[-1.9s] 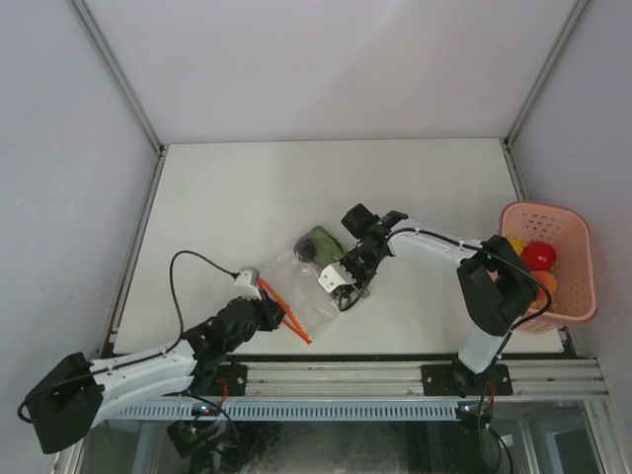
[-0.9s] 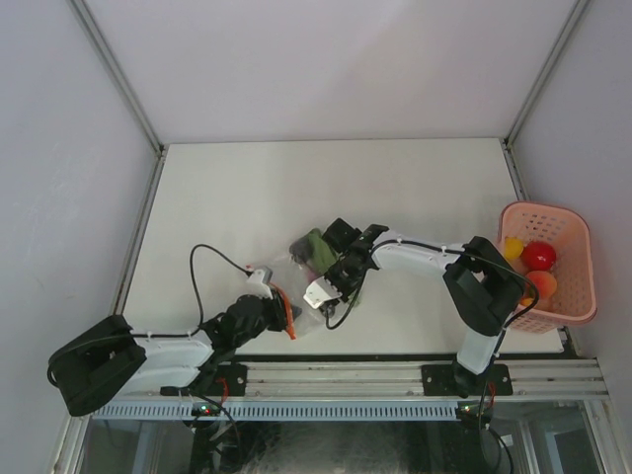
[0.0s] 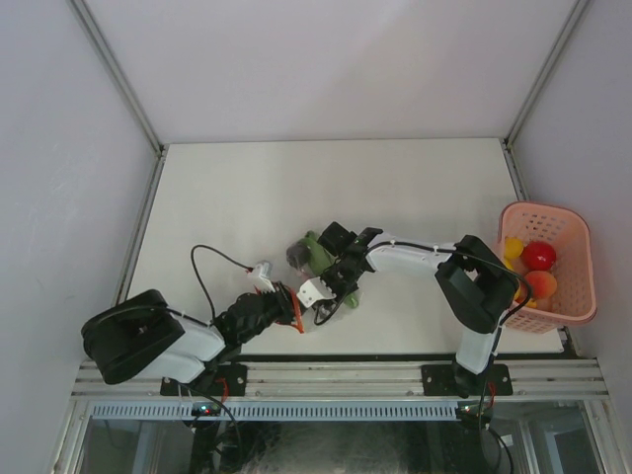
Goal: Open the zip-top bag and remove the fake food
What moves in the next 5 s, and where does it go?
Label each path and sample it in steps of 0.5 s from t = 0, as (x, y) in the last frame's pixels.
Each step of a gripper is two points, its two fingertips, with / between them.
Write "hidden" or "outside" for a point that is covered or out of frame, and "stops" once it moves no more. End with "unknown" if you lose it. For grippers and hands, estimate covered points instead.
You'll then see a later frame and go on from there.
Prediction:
purple toy eggplant: (320, 298) (319, 298) (317, 299) (313, 301) (307, 300) (291, 306) (282, 313) (277, 320) (273, 325) (279, 330) (298, 326)
green leafy toy vegetable: (329, 267) (330, 265) (332, 267) (334, 269) (334, 263) (336, 256) stops
robot's left gripper: (311, 299)/(314, 299) (314, 301)/(321, 299) (312, 301)/(321, 295) (312, 300)/(318, 295) (306, 300)/(313, 296) (289, 302)/(297, 300) (276, 313)/(286, 311) (275, 321)/(284, 319) (268, 328)/(278, 325) (266, 341)/(274, 338) (298, 329)/(302, 325)
robot's right gripper: (331, 302)/(328, 298) (333, 300)/(330, 296) (328, 304)/(326, 301) (324, 305)/(324, 304) (330, 292)/(330, 291) (338, 282)/(338, 282) (337, 281)/(336, 280) (333, 280)/(332, 279) (325, 298)/(320, 291) (326, 321)/(309, 302) (332, 315)/(312, 292)

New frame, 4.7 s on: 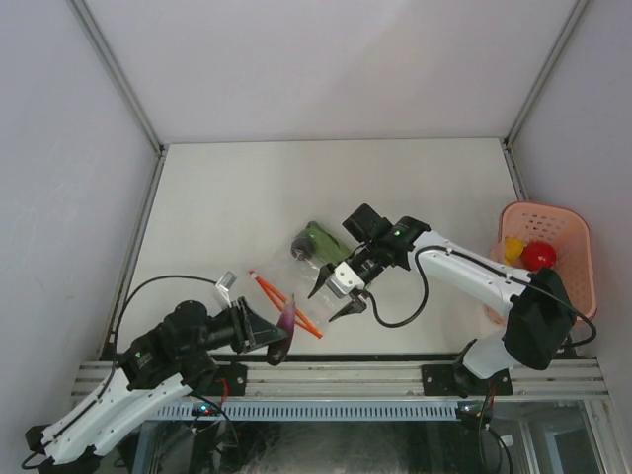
purple toy eggplant: (282, 333) (305, 323) (315, 317) (318, 312) (318, 312) (325, 309) (336, 289) (369, 240) (429, 197) (499, 174) (539, 168)
robot's left gripper: (281, 336)/(286, 333) (309, 323)/(313, 318) (321, 313)/(322, 309) (319, 310)/(321, 305) (316, 309)/(318, 300) (293, 291)/(303, 289) (252, 238)/(275, 241) (219, 237)/(249, 238) stops
robot's right gripper: (327, 321)/(309, 300) (338, 317)/(317, 292) (334, 311)/(317, 292) (327, 305)/(318, 295) (327, 307)/(319, 297) (332, 305)/(324, 294) (343, 288)/(336, 276) (371, 247)/(369, 233) (431, 207)/(438, 194) (497, 194)/(509, 186) (533, 191)/(547, 187)

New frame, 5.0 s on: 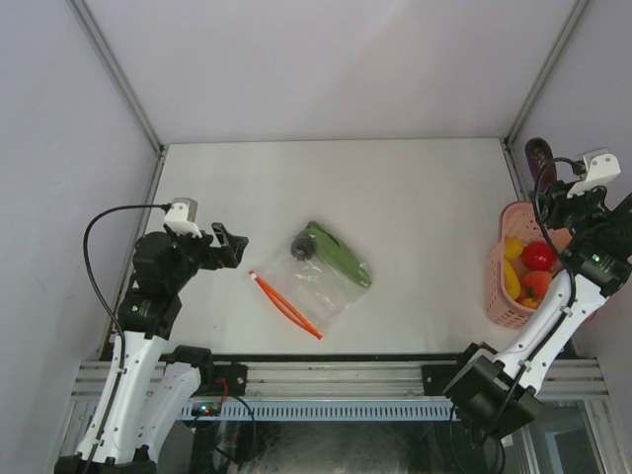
clear zip-top bag with orange seal: (310, 279) (310, 279) (310, 279) (310, 279) (310, 279) (310, 279) (310, 279) (310, 279) (318, 284) (340, 295) (349, 299)
purple toy eggplant: (542, 168) (556, 187) (555, 211) (541, 237) (521, 267) stops
dark round toy fruit: (302, 248) (302, 248) (302, 248) (302, 248) (302, 248) (302, 248) (302, 248) (302, 248) (305, 257) (317, 274) (331, 270)
green leafy toy vegetable: (338, 254) (338, 254) (338, 254) (338, 254) (338, 254) (338, 254) (338, 254) (338, 254) (345, 259) (364, 270) (382, 278)
robot's left gripper: (215, 237)/(245, 238) (214, 237)/(245, 238) (214, 237)/(245, 238) (214, 237)/(245, 238) (216, 237)/(246, 238) (229, 240)/(255, 242) (238, 246)/(252, 247) (238, 256)/(247, 256) (241, 257)/(250, 257) (254, 255)/(262, 255) (287, 286)/(292, 286)
robot's right gripper: (534, 191)/(548, 187) (545, 213)/(560, 212) (546, 237)/(560, 238) (538, 245)/(560, 247) (525, 235)/(555, 232) (413, 237)/(425, 206) (345, 256)/(330, 228) (310, 246)/(294, 229) (314, 251)/(305, 243) (333, 265)/(333, 264) (353, 257)/(351, 248)

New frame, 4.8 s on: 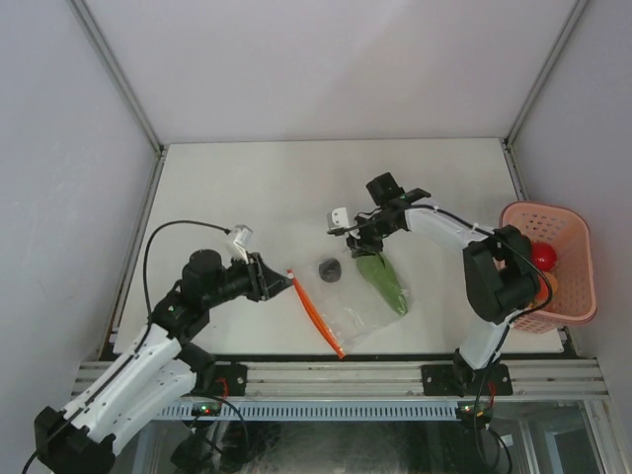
dark round toy fruit: (330, 270) (333, 270) (334, 271) (331, 278) (330, 284) (328, 288) (325, 291) (322, 295) (317, 297) (312, 299) (301, 302)
robot's left gripper: (285, 279)/(291, 280) (294, 300)/(295, 300) (305, 307)/(306, 307) (311, 299)/(317, 300) (316, 291)/(325, 295) (315, 289)/(332, 298) (314, 287)/(336, 299) (319, 280)/(339, 290) (317, 283)/(335, 292) (311, 286)/(327, 294) (296, 292)/(312, 298)
robot's right gripper: (351, 257)/(350, 251) (352, 276)/(344, 259) (342, 276)/(332, 258) (344, 279)/(333, 265) (346, 283)/(337, 272) (344, 285)/(339, 278) (341, 287)/(338, 284) (338, 290)/(337, 290) (339, 292)/(339, 291) (340, 287)/(340, 286) (343, 279)/(342, 277)

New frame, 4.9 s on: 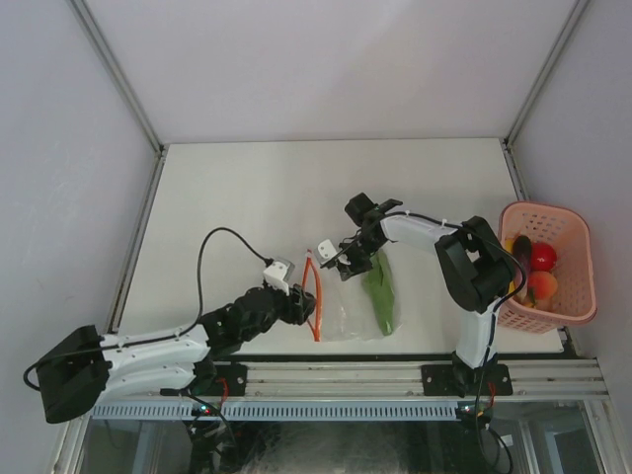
dark round toy fruit: (303, 304) (285, 287) (308, 274) (311, 261) (311, 257) (311, 256) (312, 253) (345, 224) (418, 191) (487, 191) hidden
robot's left gripper: (299, 291)/(315, 299) (280, 279)/(293, 279) (308, 268)/(312, 261) (313, 258)/(312, 246) (313, 254)/(310, 241) (313, 253)/(309, 240) (310, 255)/(304, 234) (292, 250)/(289, 238) (272, 225)/(289, 225) (247, 237)/(277, 245) (238, 238)/(269, 248)
robot's right gripper: (343, 279)/(343, 278) (345, 267)/(338, 250) (343, 268)/(336, 236) (324, 273)/(318, 237) (304, 278)/(304, 245) (301, 270)/(301, 250) (308, 268)/(307, 249) (340, 237)/(342, 217) (406, 201)/(418, 183) (475, 197)/(498, 186) (536, 209)/(563, 205)

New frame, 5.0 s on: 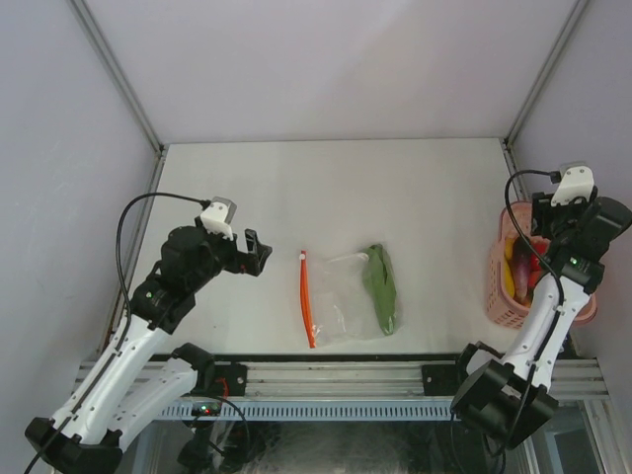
robot's left gripper: (238, 238)/(269, 248) (238, 238)/(269, 248) (236, 237)/(268, 247) (236, 237)/(268, 247) (237, 237)/(268, 248) (239, 240)/(270, 250) (244, 240)/(273, 251) (267, 255)/(279, 257) (285, 273)/(286, 273) (296, 285)/(296, 285) (305, 291)/(305, 291)
robot's right gripper: (539, 210)/(566, 206) (550, 228)/(579, 228) (547, 227)/(593, 229) (533, 211)/(580, 210) (480, 203)/(520, 187) (413, 205)/(439, 173) (381, 233)/(393, 199) (377, 271)/(374, 235) (390, 289)/(376, 255) (390, 298)/(373, 269) (390, 302)/(373, 277)

